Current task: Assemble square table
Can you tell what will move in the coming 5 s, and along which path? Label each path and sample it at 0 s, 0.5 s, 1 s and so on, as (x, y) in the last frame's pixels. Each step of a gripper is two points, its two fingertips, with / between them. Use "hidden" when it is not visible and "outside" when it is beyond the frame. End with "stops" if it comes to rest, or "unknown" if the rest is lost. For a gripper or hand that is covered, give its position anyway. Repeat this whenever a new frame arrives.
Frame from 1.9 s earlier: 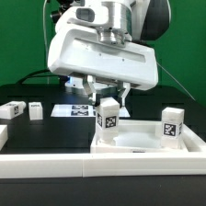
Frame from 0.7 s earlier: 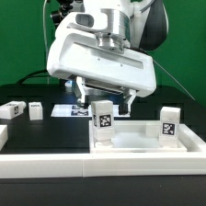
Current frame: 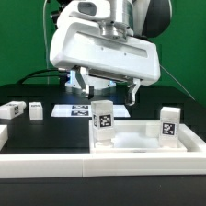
white table leg: (103, 123) (104, 123) (105, 123) (105, 123) (104, 123) (103, 123) (104, 123) (106, 123) (112, 124) (117, 124) (117, 124)
white table leg: (170, 127) (170, 127) (170, 127) (170, 127) (169, 128) (169, 128) (169, 128) (170, 127) (173, 126) (176, 124) (177, 124)
gripper: (91, 97)/(124, 103) (97, 100)/(132, 100) (94, 103)/(129, 98) (82, 106)/(117, 101) (80, 111)/(116, 107) (94, 112)/(110, 110) (94, 112)/(111, 110) (97, 111)/(114, 112) (105, 111)/(119, 114) (111, 111)/(120, 114) (109, 110)/(128, 116)

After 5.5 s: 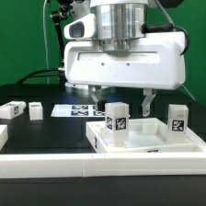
gripper: (105, 111)/(139, 115) (103, 113)/(142, 112) (101, 115)/(139, 111) (105, 115)/(136, 112) (110, 114)/(127, 113) (109, 114)/(126, 115) (111, 114)/(124, 116) (112, 114)/(122, 117) (109, 113)/(128, 118) (106, 113)/(142, 115) (103, 115)/(142, 114)

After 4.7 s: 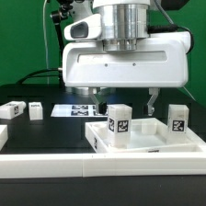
gripper: (105, 113)/(144, 114) (103, 116)/(141, 113) (103, 117)/(139, 113) (111, 116)/(128, 114) (109, 116)/(126, 115) (110, 116)/(126, 117) (112, 115)/(123, 118) (113, 115)/(121, 118) (111, 114)/(125, 119) (104, 114)/(137, 118) (103, 117)/(142, 116)

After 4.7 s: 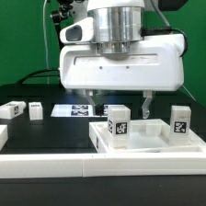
white table leg: (180, 126) (180, 126) (180, 126) (180, 126) (180, 126) (182, 127) (185, 129) stops
white square tabletop: (142, 138) (142, 138) (142, 138) (142, 138) (142, 138) (145, 139) (148, 140) stops
gripper: (102, 115)/(138, 118) (102, 117)/(142, 116) (102, 117)/(140, 115) (111, 117)/(128, 116) (108, 117)/(125, 117) (110, 117)/(124, 119) (113, 116)/(121, 119) (117, 116)/(121, 120) (113, 113)/(121, 121) (109, 113)/(135, 120) (104, 116)/(140, 118)

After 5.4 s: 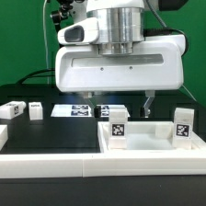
gripper: (101, 117)/(140, 117) (96, 118)/(134, 117) (106, 117)/(124, 117) (107, 117)/(124, 118) (112, 117)/(123, 120) (116, 117)/(120, 120) (120, 117)/(118, 121) (121, 115)/(120, 122) (117, 115)/(134, 122) (111, 116)/(140, 120) (107, 117)/(144, 120)

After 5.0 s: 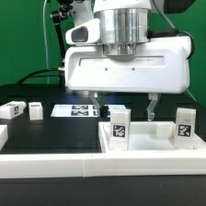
gripper: (107, 117)/(144, 120) (103, 118)/(142, 118) (112, 118)/(130, 118) (112, 118)/(129, 119) (113, 117)/(125, 120) (117, 117)/(122, 120) (117, 116)/(118, 119) (117, 115)/(120, 121) (111, 116)/(133, 121) (105, 116)/(140, 119) (100, 117)/(140, 117)

